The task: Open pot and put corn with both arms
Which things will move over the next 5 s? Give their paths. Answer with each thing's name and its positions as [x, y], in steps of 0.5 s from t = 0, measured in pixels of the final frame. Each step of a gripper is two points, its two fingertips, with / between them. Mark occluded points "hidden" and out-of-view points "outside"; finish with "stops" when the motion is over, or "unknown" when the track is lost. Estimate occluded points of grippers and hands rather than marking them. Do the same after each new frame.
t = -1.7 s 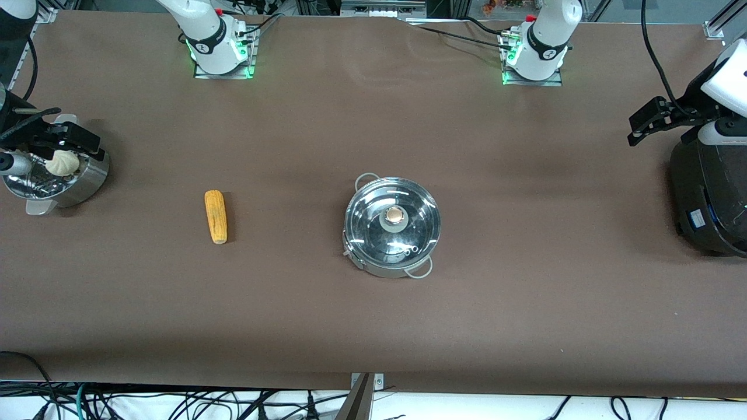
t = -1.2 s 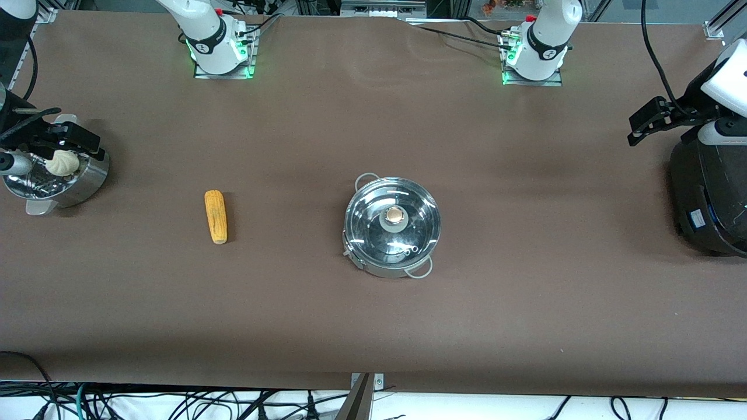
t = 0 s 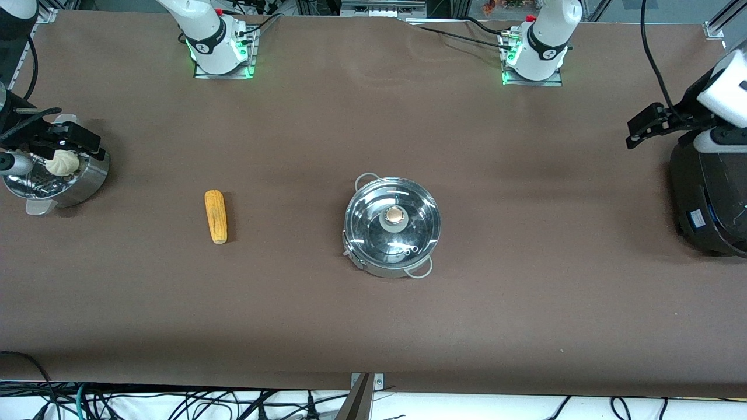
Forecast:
yellow corn cob: [216, 217] [216, 217] [216, 217] [216, 217] [216, 217] [214, 218] [206, 219] [200, 220] [208, 218] [216, 216] [228, 214]
glass pot lid with knob: [393, 220] [393, 220] [393, 220] [393, 220] [393, 220] [393, 220] [393, 220] [394, 220] [409, 213] [423, 205] [443, 199]
robot's left gripper: [629, 145]/[677, 145] [605, 165]/[648, 165] [503, 156]/[543, 152] [418, 199]/[455, 191] [380, 208]/[413, 198] [375, 212]/[406, 202] [375, 218]/[406, 208] [378, 219]/[404, 210] [382, 218]/[400, 213] [383, 216]/[401, 210] [430, 190]/[451, 184]
robot's right gripper: [55, 155]/[101, 156] [59, 155]/[105, 155] [116, 167]/[157, 164] [164, 200]/[199, 197] [192, 216]/[223, 212] [204, 213]/[226, 210] [206, 213]/[220, 211] [190, 216]/[206, 214] [190, 216]/[203, 213] [194, 215]/[207, 212] [220, 208]/[233, 207]

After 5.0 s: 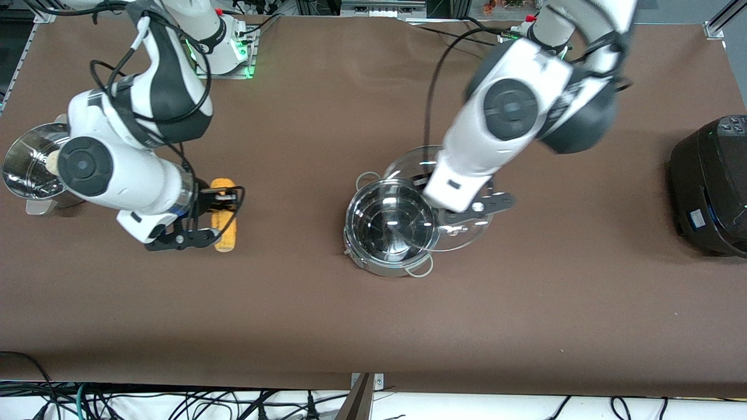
yellow corn cob: [223, 215] [314, 209] [368, 211] [386, 218] [386, 229] [399, 229] stops
glass pot lid with knob: [437, 198] [550, 206] [574, 206] [556, 204] [550, 205] stops
robot's left gripper: [424, 191]/[445, 185] [561, 195]/[583, 194] [573, 201]/[590, 200] [551, 196]/[567, 195] [546, 199]/[562, 198] [559, 207]/[590, 206] [604, 178]/[645, 178] [621, 173]/[667, 172] [624, 166]/[670, 165] stops
robot's right gripper: [217, 209]/[230, 208] [306, 204]/[319, 205] [378, 198]/[389, 199] [382, 214]/[393, 214] [374, 217]/[397, 218] [354, 206]/[389, 207] [279, 202]/[320, 204] [137, 189]/[185, 189] [96, 173]/[142, 170] [78, 149]/[123, 146] [71, 141]/[117, 139]

